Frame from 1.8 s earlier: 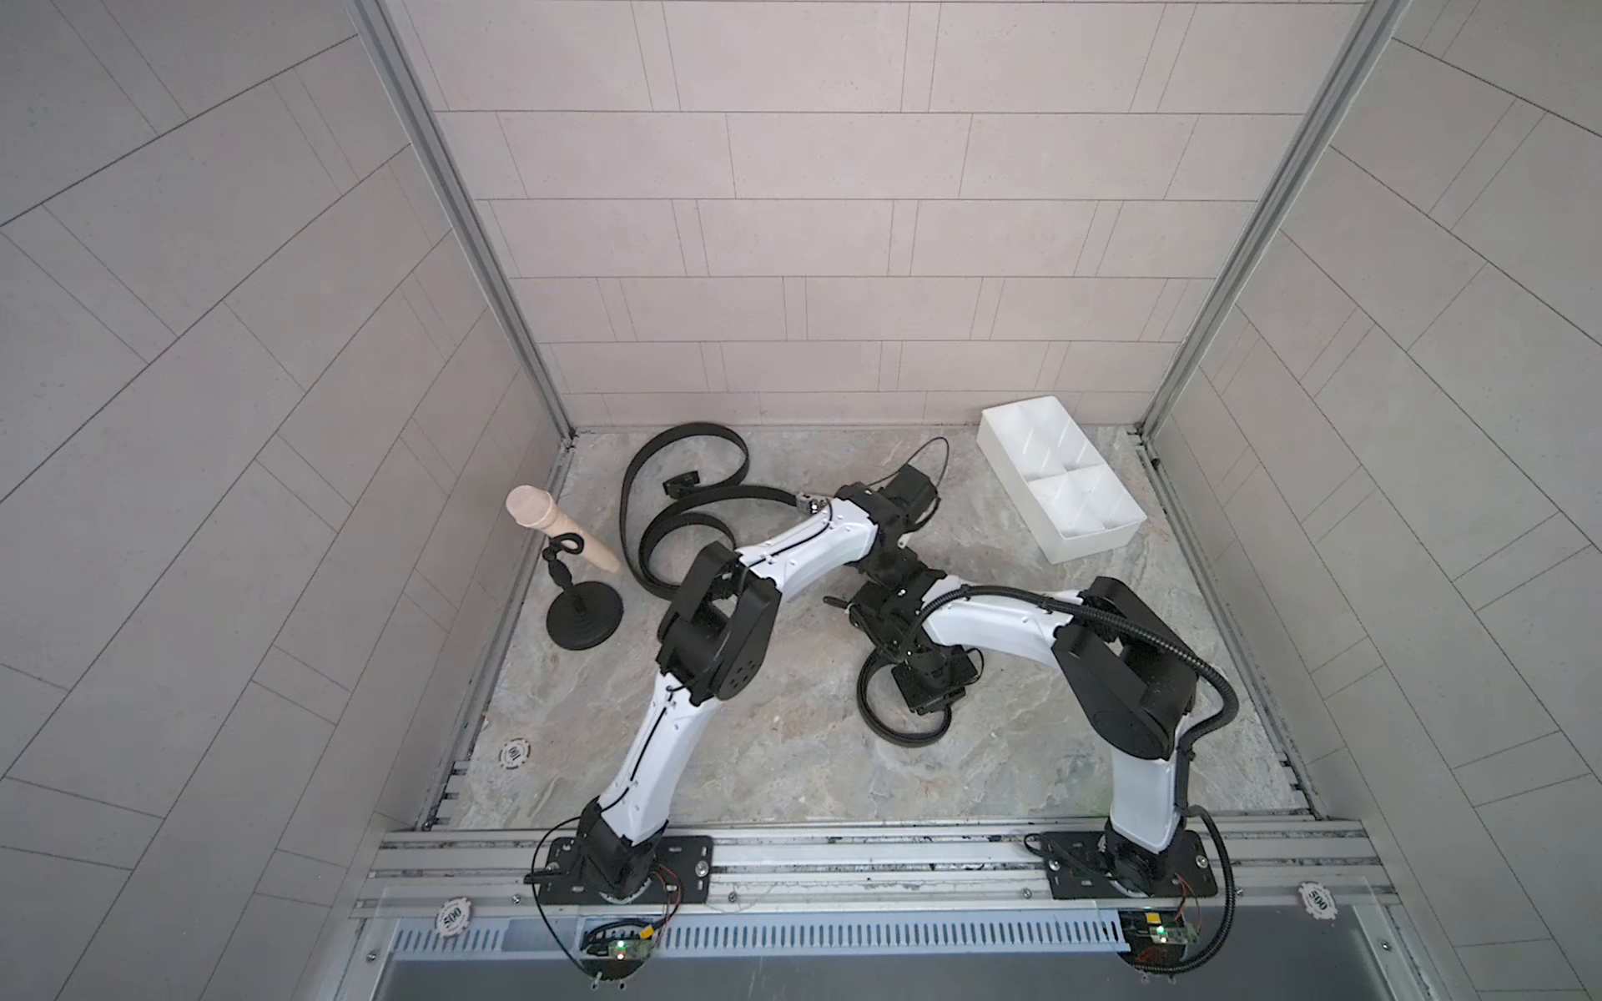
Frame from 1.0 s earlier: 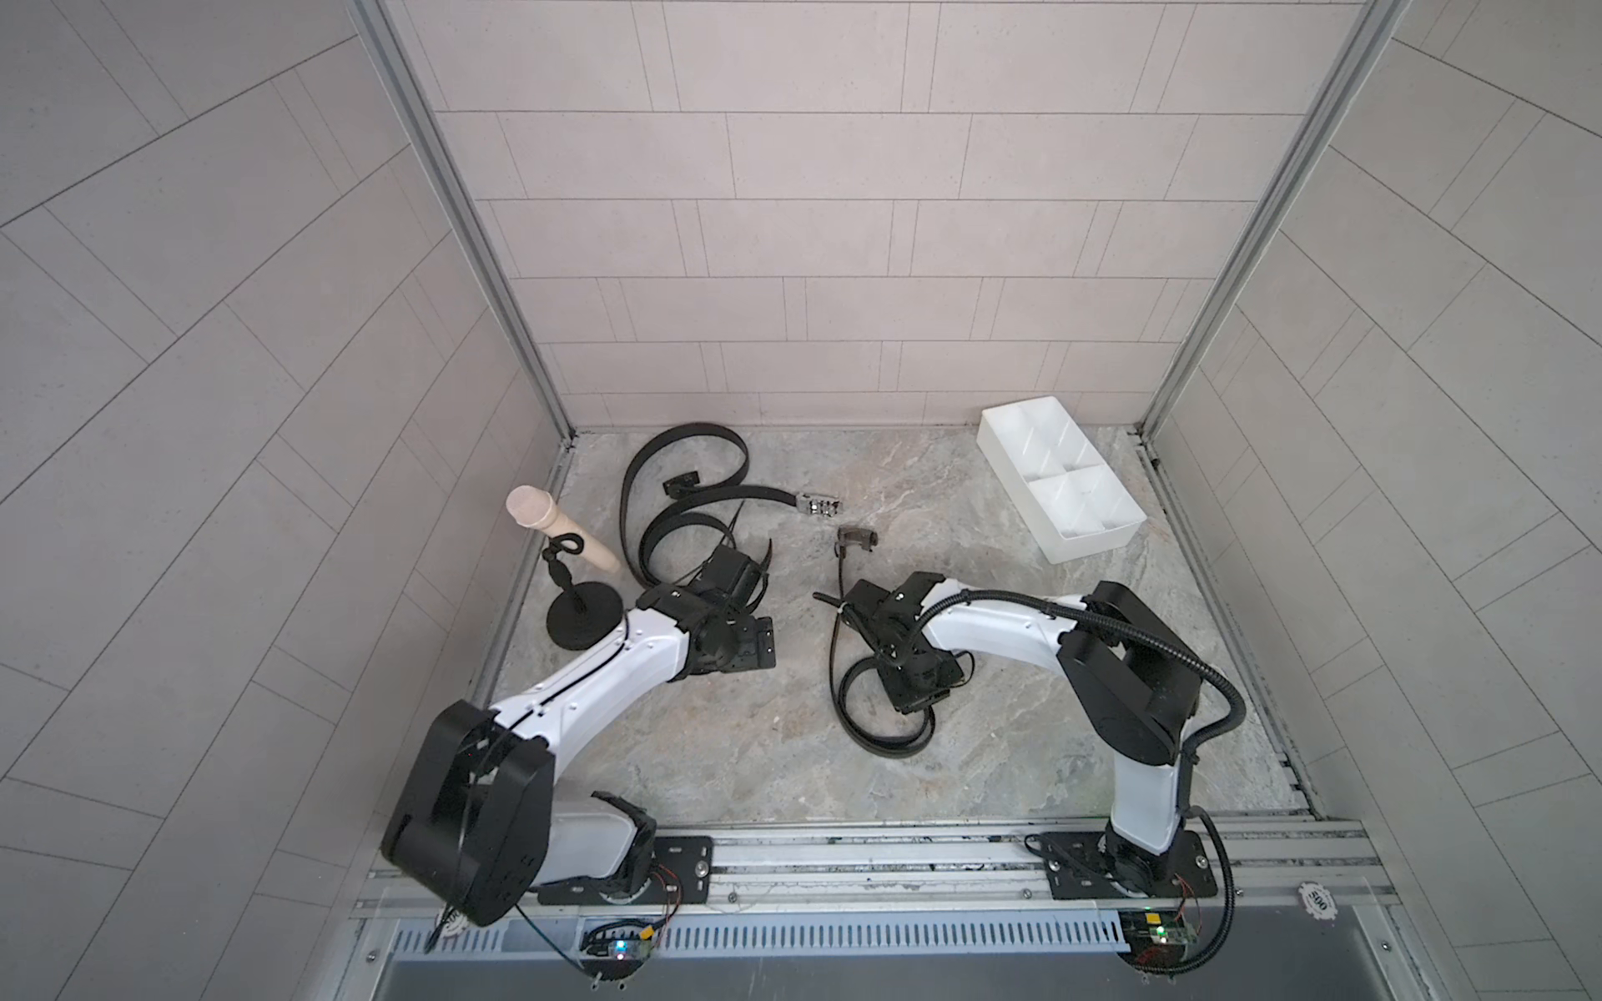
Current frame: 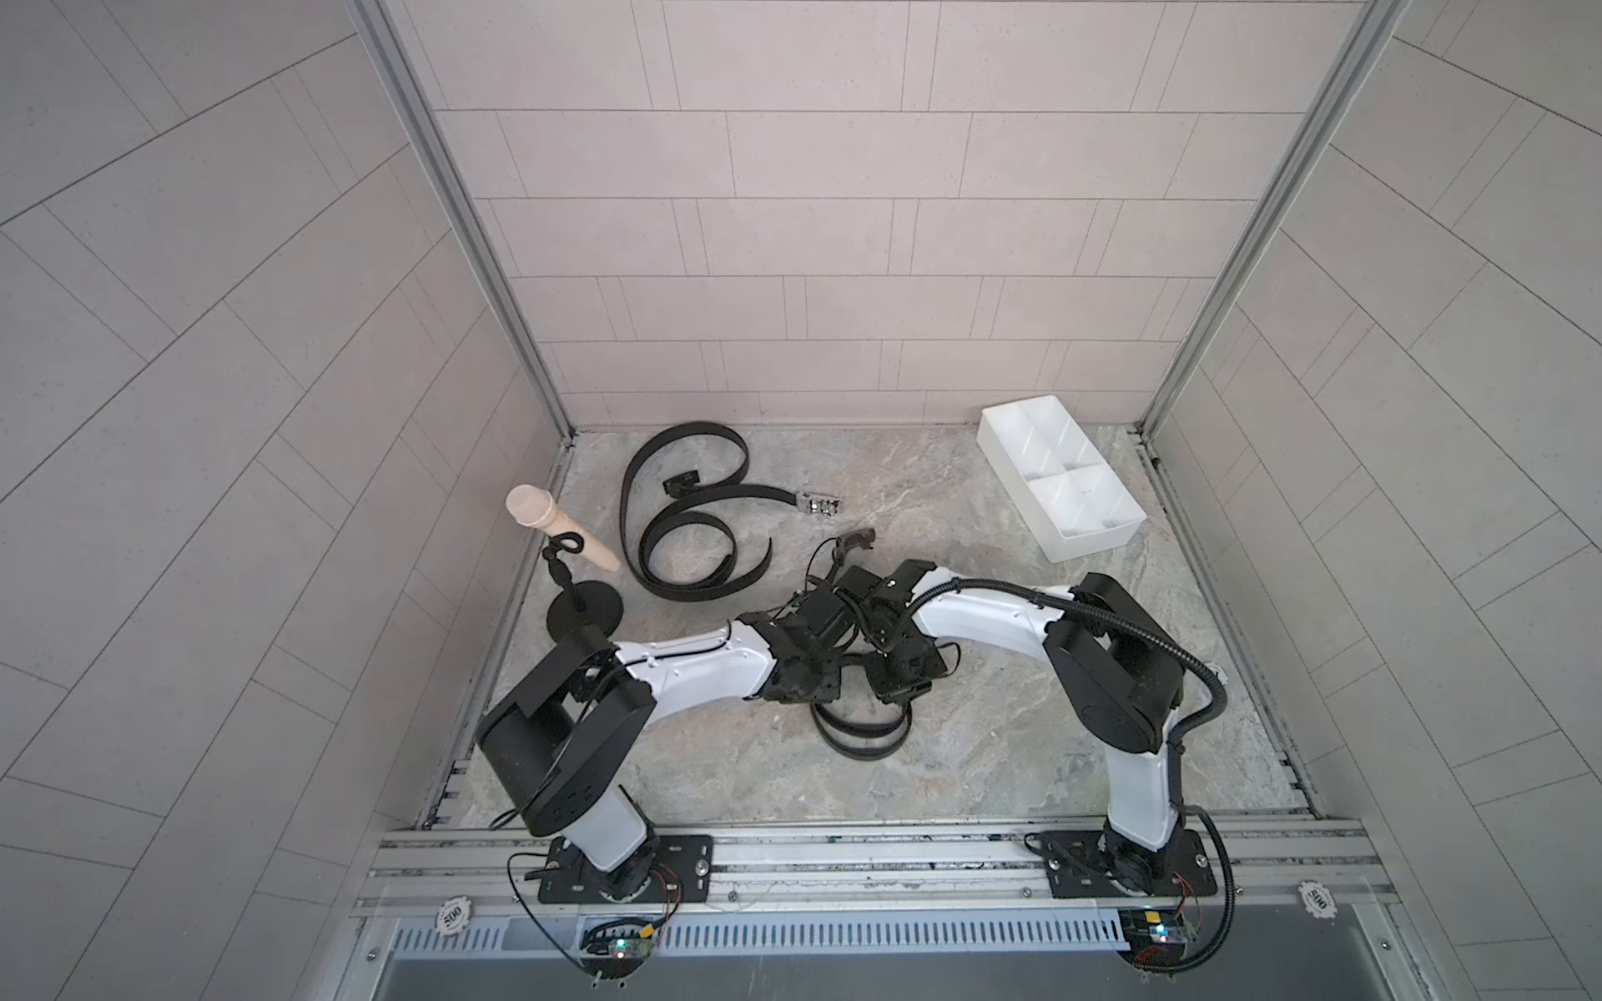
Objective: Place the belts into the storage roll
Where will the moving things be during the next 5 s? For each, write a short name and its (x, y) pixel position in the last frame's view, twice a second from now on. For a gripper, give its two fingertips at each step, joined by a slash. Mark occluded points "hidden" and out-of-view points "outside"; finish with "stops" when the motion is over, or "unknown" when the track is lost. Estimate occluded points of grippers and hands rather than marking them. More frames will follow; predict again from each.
black belt with dark buckle: (859, 676) (868, 669) (877, 662) (886, 656) (894, 641) (885, 639) (884, 630) (890, 620) (903, 602) (895, 603) (881, 609)
left gripper: (831, 683)/(829, 701) (847, 666)/(843, 683) (863, 650)/(857, 666) (879, 633)/(871, 648) (874, 623)/(866, 638) (869, 611)/(862, 626) (871, 604)/(863, 619) (873, 595)/(866, 610) stops
right gripper: (876, 691)/(891, 703) (892, 663)/(903, 681) (908, 636)/(914, 658) (924, 608)/(926, 636) (929, 566)/(931, 596) (935, 609)/(937, 637) (922, 592)/(927, 616) (929, 592)/(936, 610) (975, 589)/(985, 609) (960, 575)/(968, 598) (928, 559)/(933, 586)

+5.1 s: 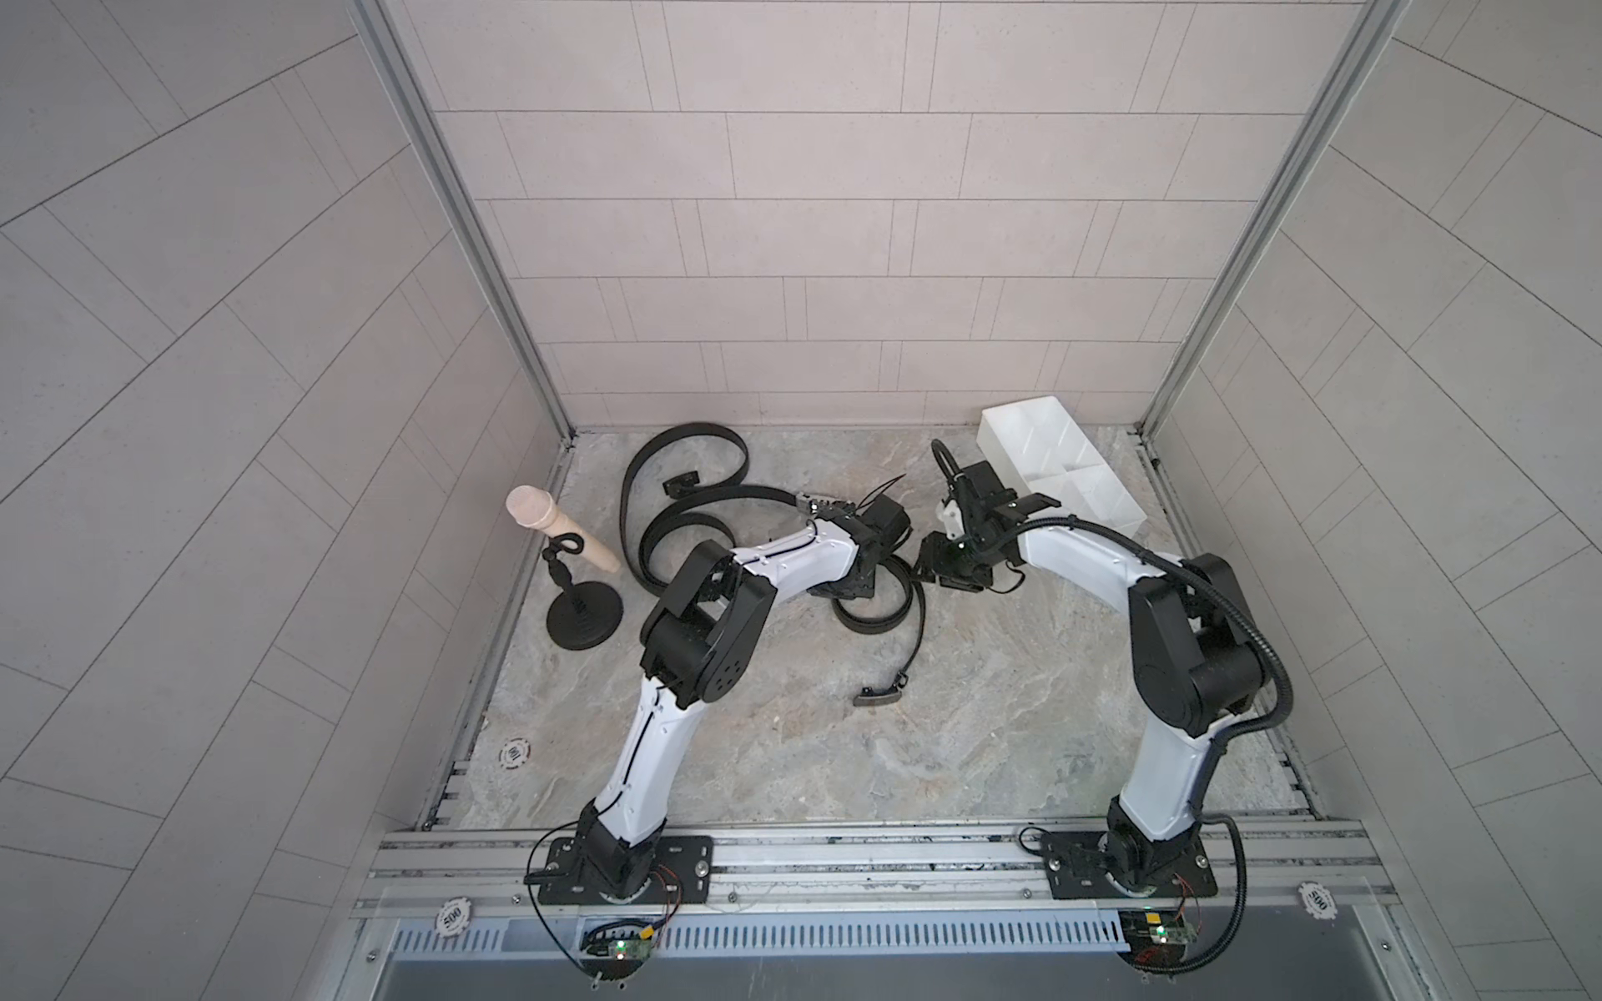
black belt with dark buckle: (879, 611) (871, 614) (871, 618) (876, 623) (883, 622) (890, 618) (897, 616) (904, 617) stops
left gripper: (869, 583)/(861, 598) (865, 583)/(858, 598) (868, 600)/(861, 621) (876, 629)/(869, 658) (906, 689)/(893, 721) (915, 691)/(898, 719) (921, 683)/(893, 713) (921, 685)/(890, 711) (916, 673)/(884, 696) stops
right gripper: (921, 556)/(926, 583) (896, 572)/(903, 594) (890, 583)/(898, 602) (897, 591)/(906, 609) (903, 596)/(913, 613) (911, 595)/(921, 610) (923, 590)/(933, 605) (932, 587)/(942, 602) (936, 586)/(946, 601) stops

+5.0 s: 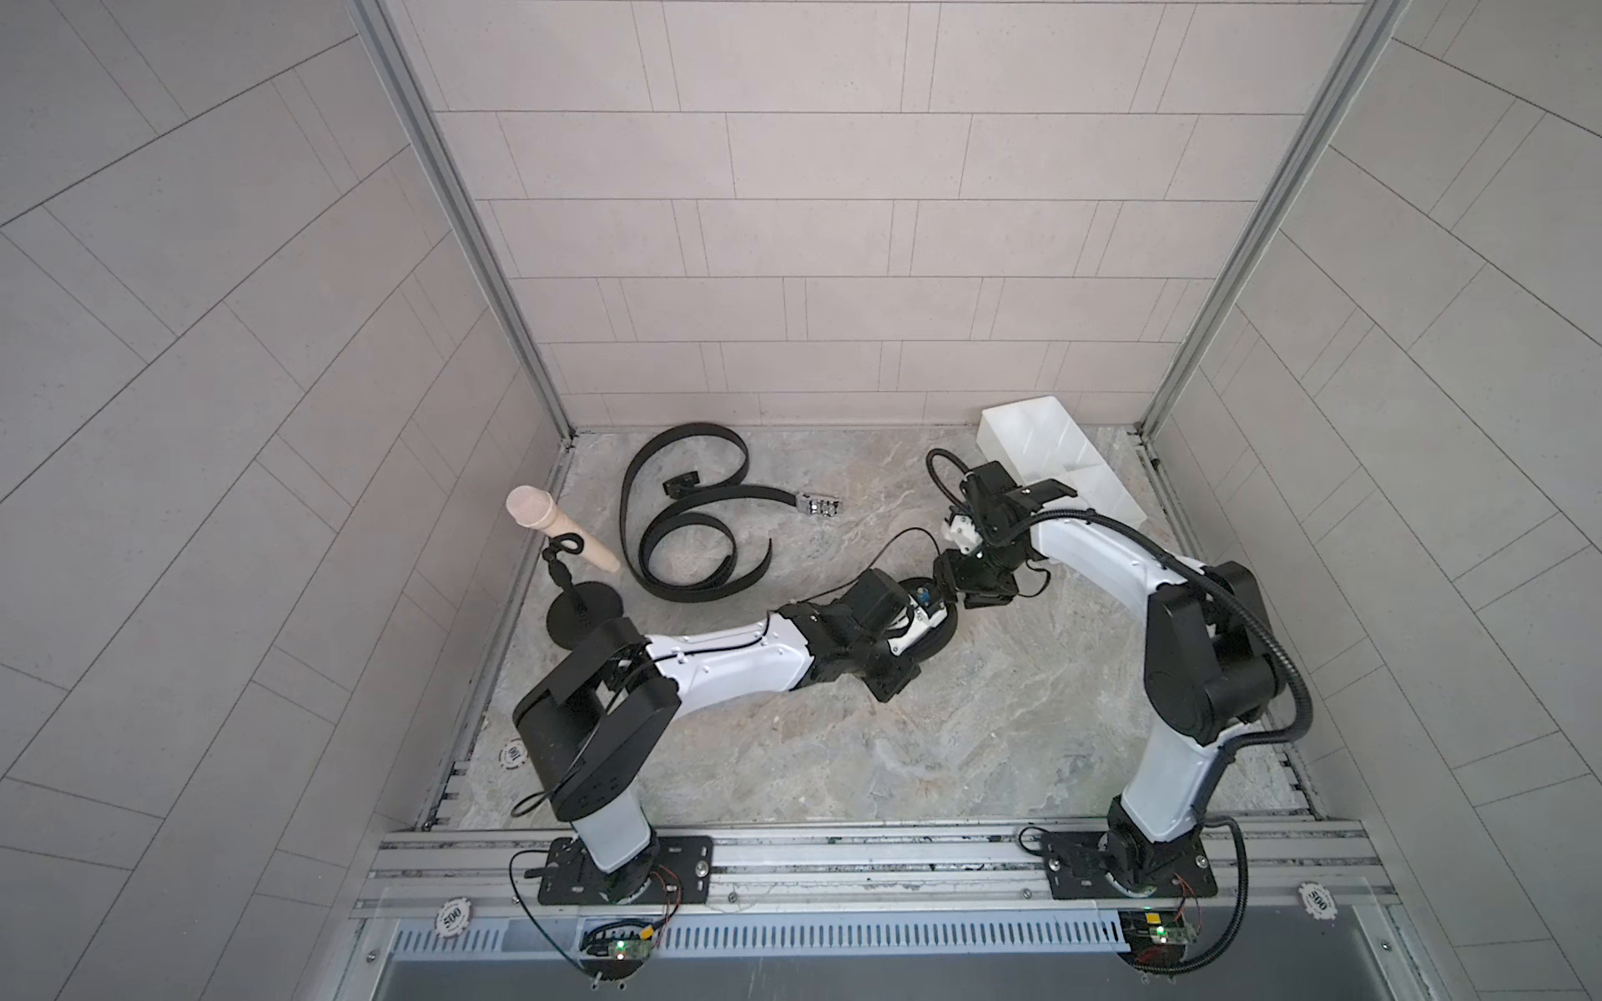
black belt with dark buckle: (916, 618) (917, 622) (919, 626) (919, 628) (919, 628) (937, 602) (972, 552) (1003, 481) (1014, 420) stops
left gripper: (914, 673)/(884, 701) (924, 664)/(895, 692) (929, 653)/(901, 681) (926, 661)/(896, 691) (929, 661)/(899, 691) (937, 646)/(907, 678) (917, 644)/(890, 683) (895, 653)/(869, 695) stops
right gripper: (941, 576)/(959, 603) (932, 593)/(948, 620) (916, 611)/(931, 636) (916, 621)/(931, 646) (916, 623)/(931, 648) (937, 588)/(951, 613) (974, 533)/(986, 558) (1003, 465)/(1015, 490) (1014, 411)/(1024, 434) (1021, 402)/(1031, 425) (1024, 415)/(1034, 437)

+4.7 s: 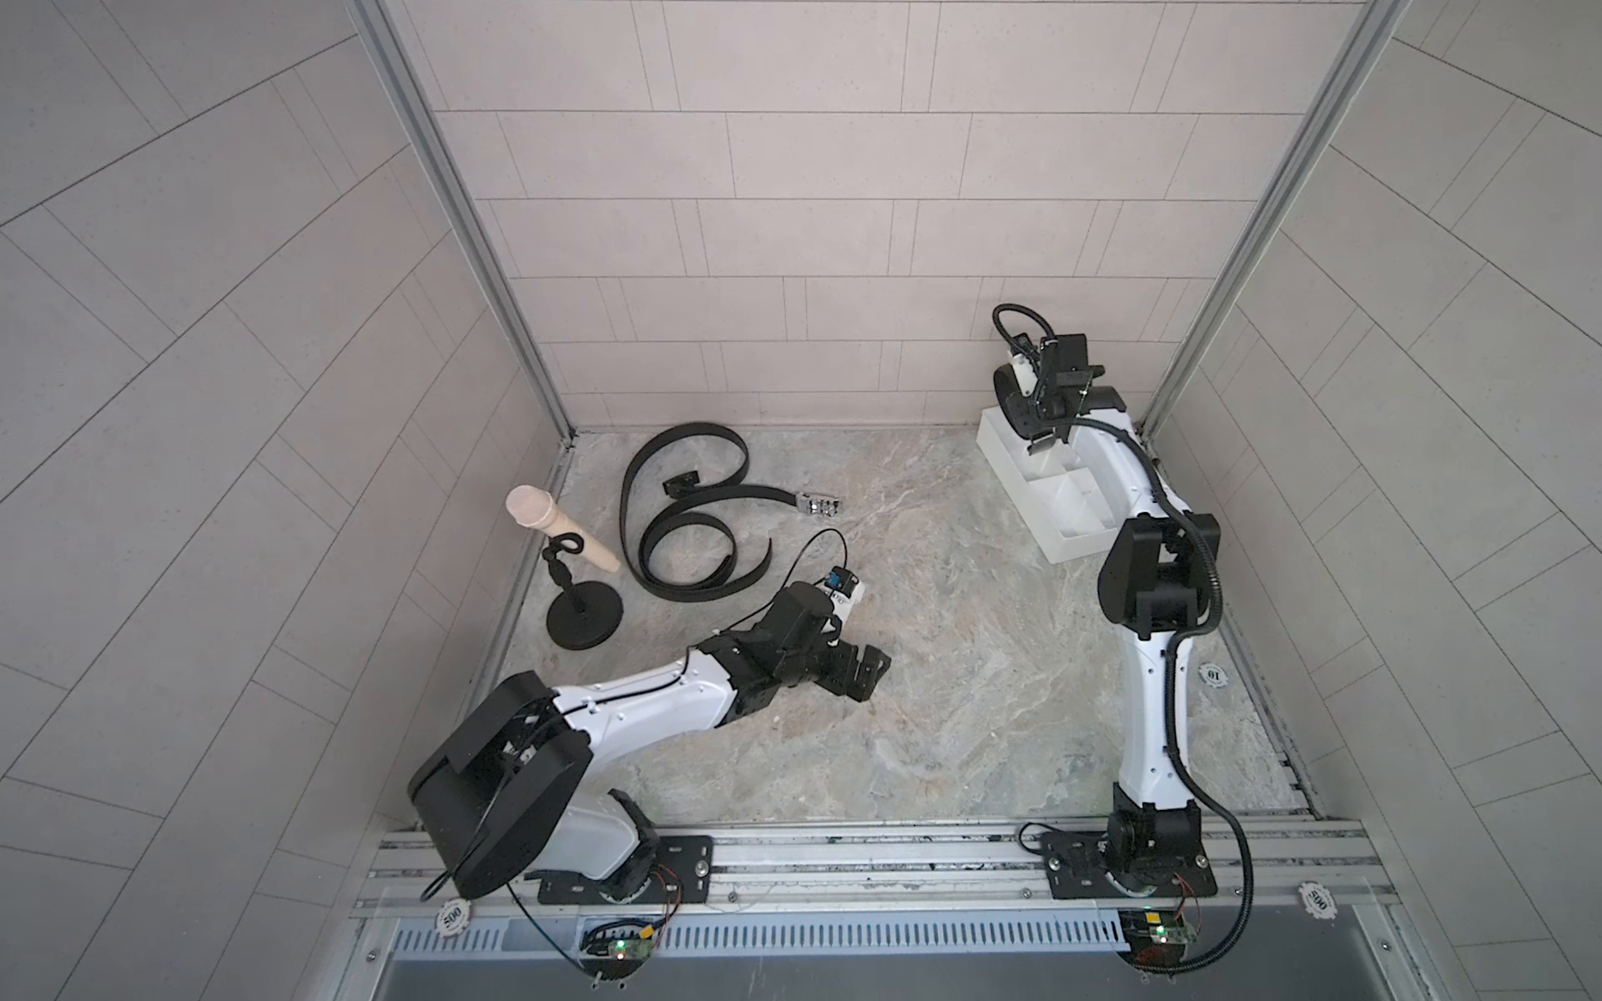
black belt with dark buckle: (1024, 405) (1021, 427) (1021, 440) stops
black belt with silver buckle: (716, 531) (716, 531) (716, 531) (716, 531) (716, 531) (716, 531) (716, 531) (716, 531) (716, 531) (723, 532) (784, 567)
left gripper: (889, 658)/(864, 698) (889, 660)/(865, 700) (889, 661)/(866, 701) (889, 661)/(865, 701) (889, 659)/(864, 699) (856, 613)/(840, 654) (815, 553)/(810, 594) (816, 541)/(809, 576) (791, 532)/(786, 562) (778, 532)/(773, 554) (864, 609)/(859, 629)
right gripper: (1024, 403)/(1034, 425) (1024, 423)/(1034, 444) (1026, 436)/(1037, 457) (1032, 439)/(1043, 462) (1040, 439)/(1052, 465) (1019, 500)/(1032, 534) (980, 593)/(993, 634) (964, 622)/(979, 667) stops

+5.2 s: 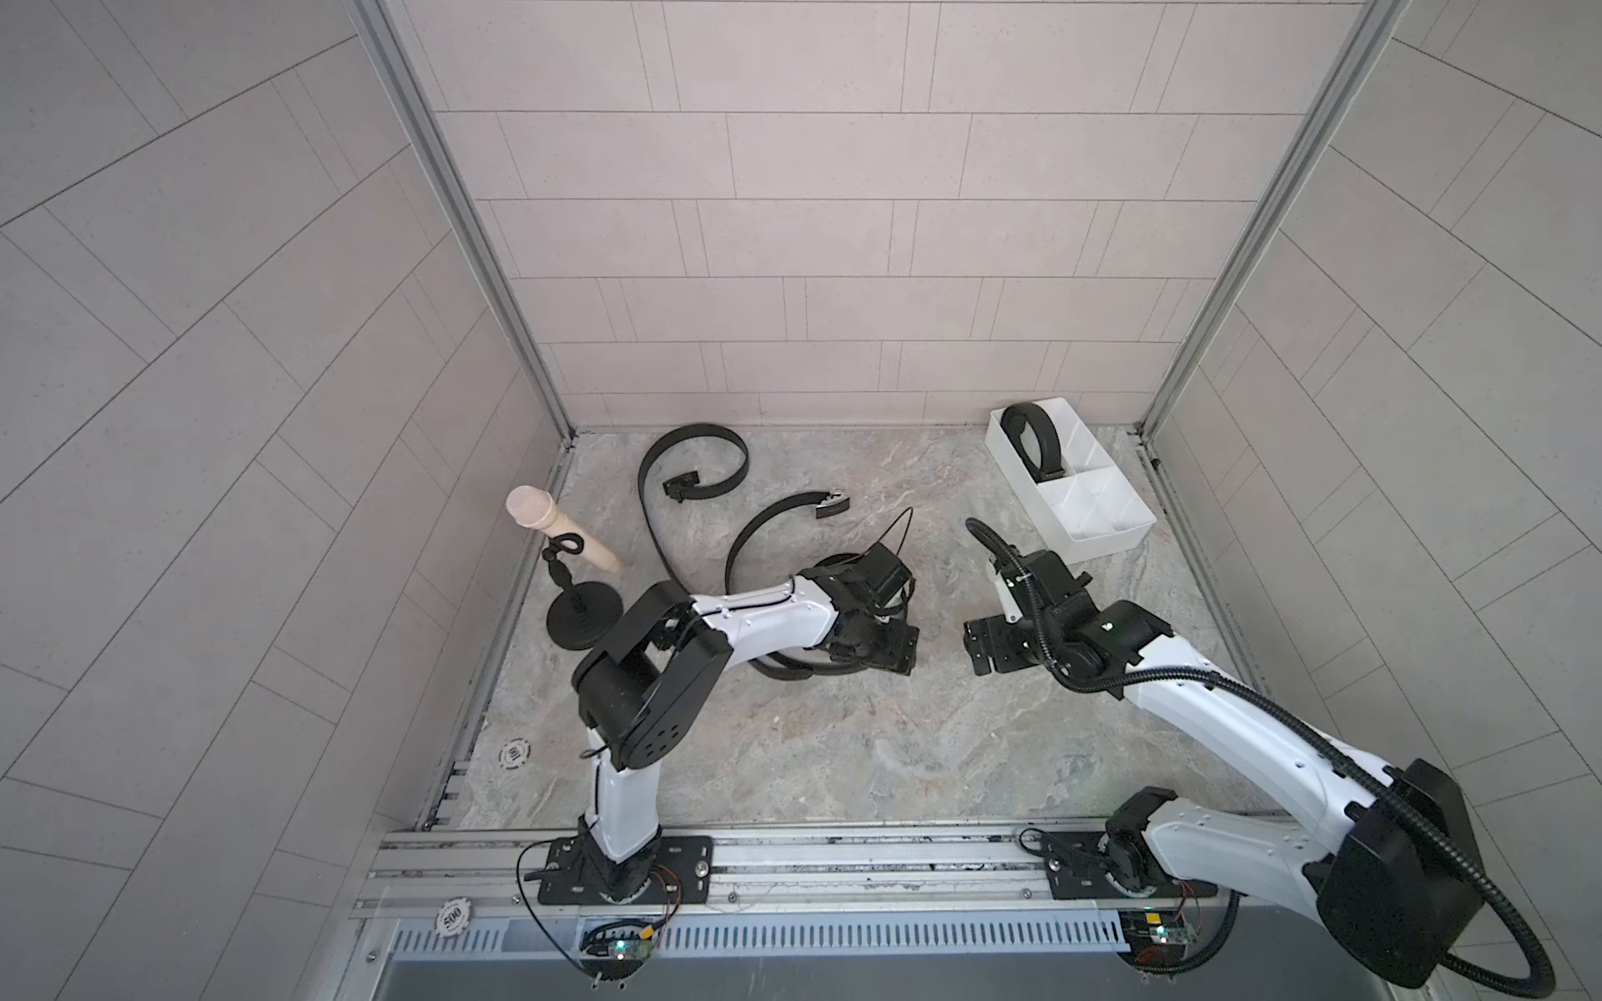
black belt with silver buckle: (816, 588) (816, 588) (816, 588) (849, 605) (871, 617) (874, 618) (874, 616) (858, 598) (858, 593) (863, 591) (870, 599)
left gripper: (909, 651)/(904, 671) (826, 556)/(824, 596) (771, 543)/(768, 573) (838, 562)/(828, 584) (864, 576)/(852, 600) (842, 603)/(833, 634) (839, 634)/(828, 657) (806, 621)/(796, 637) (810, 620)/(801, 635) (816, 619)/(805, 636) (826, 594)/(816, 612)
right gripper: (964, 628)/(976, 673) (886, 611)/(899, 648) (889, 613)/(901, 638) (873, 662)/(887, 687) (875, 670)/(888, 699) (875, 600)/(883, 634) (846, 540)/(853, 567) (872, 568)/(875, 597) (855, 548)/(859, 576) (835, 527)/(844, 548) (869, 589)/(875, 613)

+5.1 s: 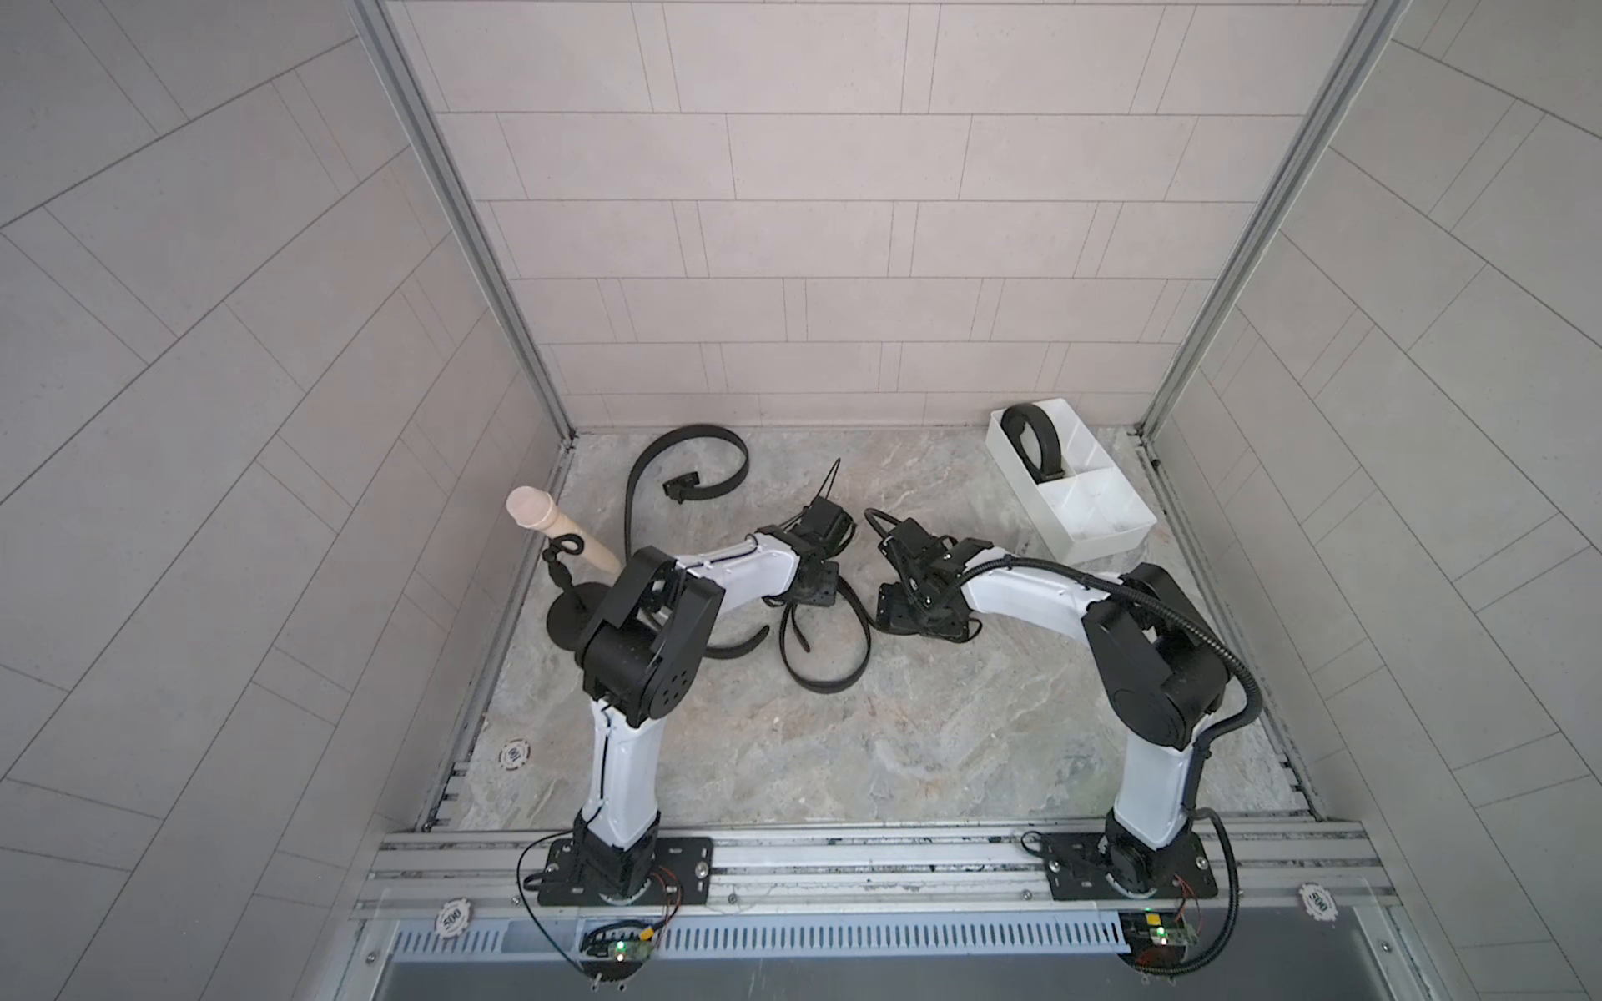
black belt with silver buckle: (871, 601) (909, 592) (923, 593) (925, 605) (921, 628) (904, 631) (874, 616) stops
left gripper: (829, 588)/(818, 606) (835, 580)/(825, 597) (846, 579)/(835, 596) (859, 571)/(846, 586) (854, 548)/(838, 561) (866, 541)/(851, 556) (871, 541)/(856, 556) (888, 541)/(877, 563) (900, 586)/(891, 615) (912, 664)/(898, 692) (909, 673)/(894, 698)
right gripper: (879, 606)/(884, 631) (895, 587)/(904, 618) (918, 546)/(931, 573) (927, 565)/(941, 588) (954, 601)/(966, 626) (896, 613)/(904, 633) (884, 593)/(894, 613) (912, 571)/(920, 591) (923, 568)/(933, 587) stops

